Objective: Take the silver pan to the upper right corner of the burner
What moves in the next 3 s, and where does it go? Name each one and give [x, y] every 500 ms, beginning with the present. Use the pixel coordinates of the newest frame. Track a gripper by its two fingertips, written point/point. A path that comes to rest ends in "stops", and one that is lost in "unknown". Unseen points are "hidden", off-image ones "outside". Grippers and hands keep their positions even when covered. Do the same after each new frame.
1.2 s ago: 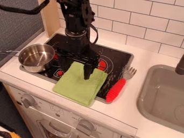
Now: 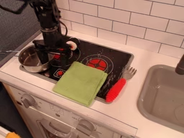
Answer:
silver pan: [36, 58] [42, 57] [49, 56] [87, 49] [121, 47] [118, 57] [114, 58]
black robot gripper: [45, 63]/[64, 67] [54, 62]/[66, 64] [63, 60]/[69, 61] [101, 54]/[105, 55] [134, 55]/[137, 57] [129, 66]/[132, 68] [124, 66]/[129, 70]

